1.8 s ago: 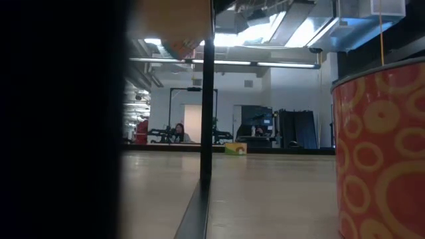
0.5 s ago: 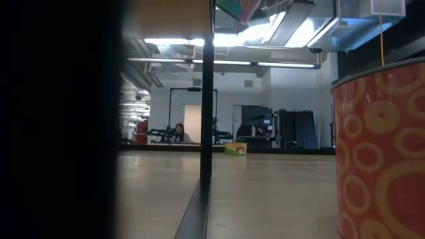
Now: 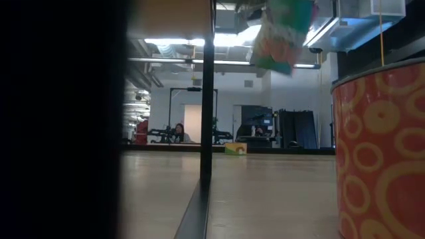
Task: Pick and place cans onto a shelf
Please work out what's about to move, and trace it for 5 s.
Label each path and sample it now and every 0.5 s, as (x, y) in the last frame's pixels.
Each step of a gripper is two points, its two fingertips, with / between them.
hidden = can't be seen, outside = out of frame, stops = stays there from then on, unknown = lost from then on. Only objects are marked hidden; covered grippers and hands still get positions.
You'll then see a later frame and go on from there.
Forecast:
pink, teal and green soup can: (286, 32) (321, 95) (345, 118) (344, 123) (338, 123) (336, 124) (337, 130) (339, 135) stops
robot's right gripper: (290, 16)/(290, 17) (327, 75)/(327, 75) (345, 91)/(345, 91) (336, 95)/(332, 97) (330, 96)/(327, 98) (324, 95)/(319, 98) (302, 44)/(297, 50) outside outside outside outside

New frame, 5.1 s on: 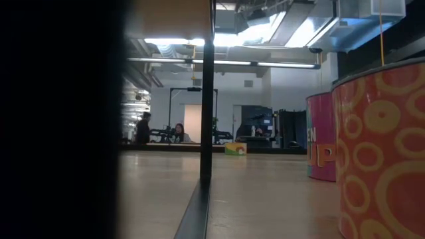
pink, teal and green soup can: (339, 136) (339, 136) (339, 136) (331, 136) (291, 137) (256, 137) (254, 137) (240, 137) (225, 137) stops
robot's left gripper: outside outside outside outside outside outside outside outside outside outside (198, 26)/(194, 24)
robot's right gripper: outside outside (400, 33)/(389, 41) (424, 76)/(408, 84) (319, 112)/(313, 112) (315, 115)/(309, 116) (284, 141)/(281, 140) (246, 136)/(245, 135) (231, 51)/(229, 52) outside outside

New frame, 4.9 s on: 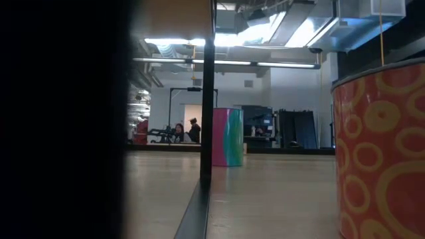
pink, teal and green soup can: (222, 137) (222, 137) (222, 137) (222, 137) (222, 137) (230, 137) (233, 131) (223, 89) (212, 32) hidden hidden
robot's left gripper: (188, 17)/(185, 15) (213, 76)/(209, 74) (211, 95)/(206, 94) (215, 105)/(210, 104) (220, 106)/(215, 106) (228, 117)/(224, 117) (226, 117)/(226, 117) (218, 72)/(218, 72) (198, 2)/(198, 2) outside outside

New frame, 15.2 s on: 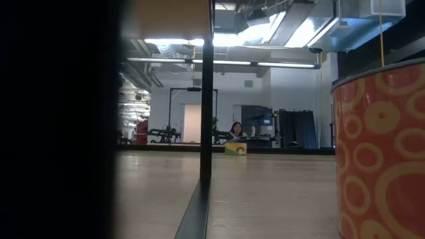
yellow can with dark spots: hidden hidden hidden hidden hidden hidden hidden hidden (263, 24) (219, 80) (211, 134)
robot's right gripper: outside outside outside outside outside outside outside outside (264, 6)/(264, 6) (221, 71)/(221, 71) (218, 133)/(218, 133)

